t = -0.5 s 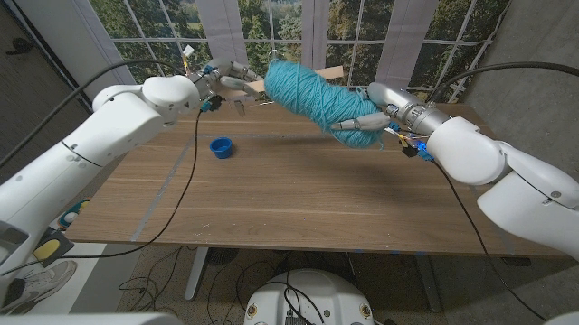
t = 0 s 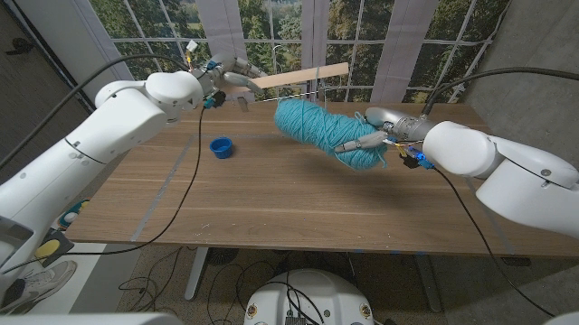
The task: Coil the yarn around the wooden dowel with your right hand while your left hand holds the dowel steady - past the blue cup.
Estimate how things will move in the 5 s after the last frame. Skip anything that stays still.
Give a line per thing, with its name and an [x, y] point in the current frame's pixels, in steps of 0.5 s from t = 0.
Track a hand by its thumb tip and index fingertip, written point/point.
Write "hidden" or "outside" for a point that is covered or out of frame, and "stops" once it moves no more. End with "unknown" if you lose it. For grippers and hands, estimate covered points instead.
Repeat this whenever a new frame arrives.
turquoise yarn skein: [330, 134] [338, 148] [346, 162] [345, 145] [342, 116] [341, 86] [344, 65] [348, 55] [349, 64] [347, 83] [347, 103]
wooden hanger with metal clips: [284, 83] [284, 83] [283, 83] [287, 87] [288, 96] [285, 108] [278, 119] [272, 127] [266, 133] [262, 138] [258, 143]
left robot hand: [262, 93]/[268, 77] [261, 93]/[266, 77] [260, 93]/[265, 77] [261, 97]/[267, 81] [261, 105]/[269, 90] [257, 116]/[267, 101] [252, 125]/[261, 110] [246, 132]/[255, 119] [242, 137]/[250, 123] [238, 140]/[246, 127] [235, 143]/[243, 131]
right robot hand: [335, 150]/[353, 125] [340, 159]/[356, 137] [345, 169]/[360, 149] [343, 151]/[359, 135] [340, 125]/[358, 111] [340, 101]/[360, 88] [342, 86]/[364, 74] [345, 81]/[370, 70] [347, 89]/[371, 75] [347, 103]/[368, 87] [346, 118]/[364, 100]

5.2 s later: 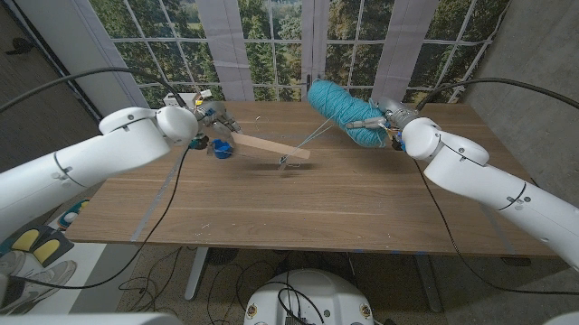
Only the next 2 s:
turquoise yarn skein: [347, 113] [349, 132] [354, 142] [359, 146] [358, 147]
wooden hanger with metal clips: [256, 144] [253, 148] [258, 144] [261, 163] [261, 163]
left robot hand: [233, 144]/[242, 132] [232, 148]/[240, 134] [235, 149]/[239, 133] [223, 138]/[226, 117] [250, 126]/[232, 100]
right robot hand: [346, 125]/[362, 107] [347, 142]/[363, 123] [356, 153]/[366, 132] [356, 150]/[376, 129] [369, 125]/[386, 114]

